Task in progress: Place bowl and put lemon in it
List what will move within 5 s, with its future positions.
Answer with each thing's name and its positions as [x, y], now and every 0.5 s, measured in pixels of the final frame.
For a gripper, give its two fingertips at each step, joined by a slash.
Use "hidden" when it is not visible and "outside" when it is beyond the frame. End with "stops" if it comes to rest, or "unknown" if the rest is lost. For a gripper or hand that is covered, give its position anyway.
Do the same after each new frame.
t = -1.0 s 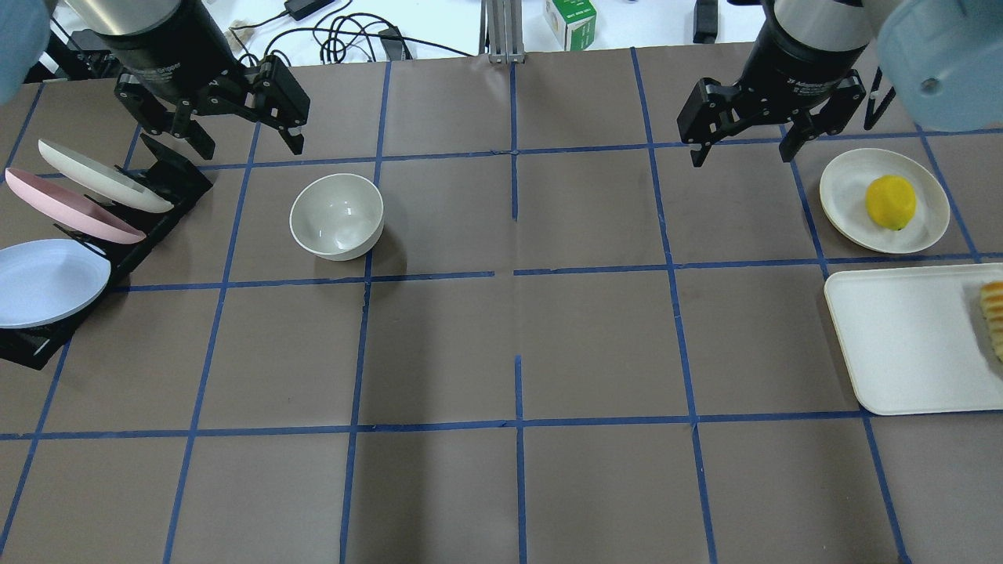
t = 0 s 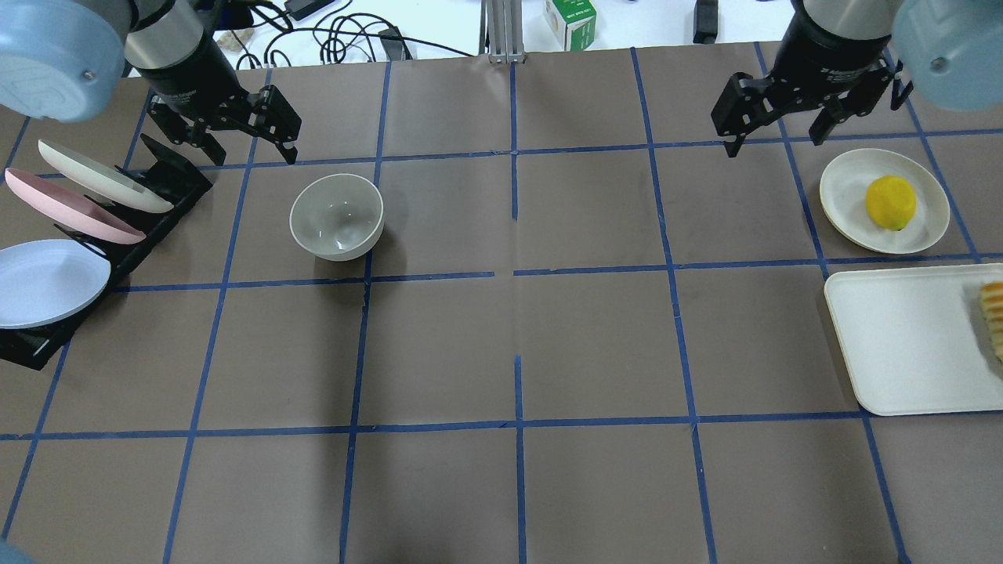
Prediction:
white bowl: [337, 216] [337, 216] [337, 216] [347, 212] [366, 204] [383, 199] [477, 214] [507, 237] stops
yellow lemon: [890, 202] [890, 202] [890, 202] [890, 202] [890, 202] [891, 202] [897, 190] [881, 150] [757, 149] [618, 164] [509, 214]
robot's left gripper: [226, 160]/[292, 158] [257, 193]/[311, 189] [278, 220]/[327, 217] [290, 226]/[324, 224] [307, 217]/[307, 217] [382, 215]/[382, 215] [451, 240]/[451, 240] [464, 254]/[464, 254] [421, 220]/[451, 214] [319, 184]/[387, 182] [233, 158]/[311, 153]
robot's right gripper: [731, 151]/[809, 142] [864, 133]/[938, 124] [883, 153]/[944, 140] [877, 181]/[929, 168] [866, 196]/[915, 184] [869, 205]/[904, 197] [885, 183]/[921, 175] [857, 148]/[899, 142] [719, 146]/[762, 142] [566, 169]/[608, 166] [485, 215]/[523, 210]

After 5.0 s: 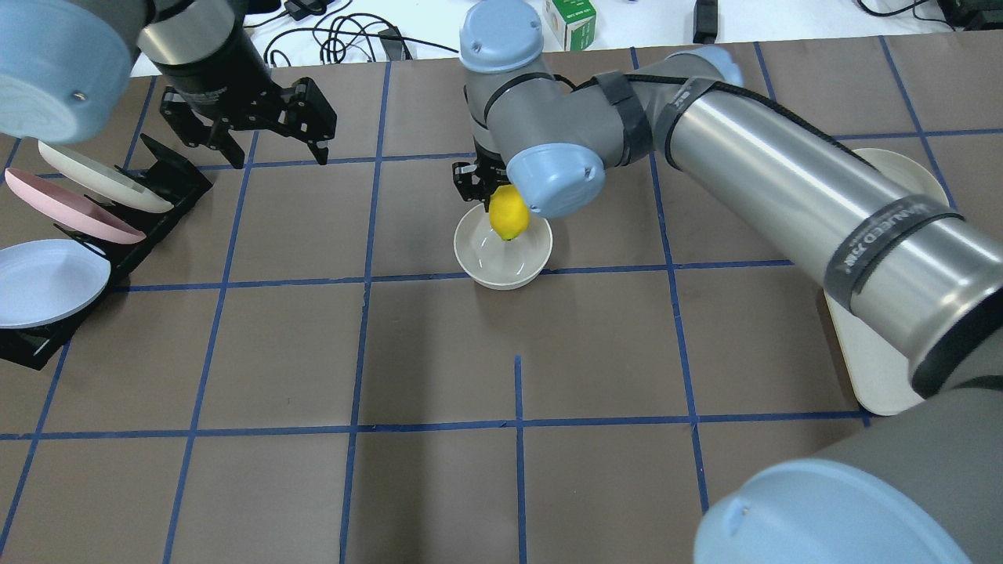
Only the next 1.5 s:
yellow lemon: [509, 211] [502, 243] stops
robot's left gripper: [237, 159]/[315, 154] [224, 167]/[303, 162] [221, 171]/[300, 167] [214, 170]/[295, 165]
robot's right gripper: [486, 213]/[524, 208] [484, 240]/[521, 234] [486, 251]/[523, 246] [478, 229]/[536, 220]

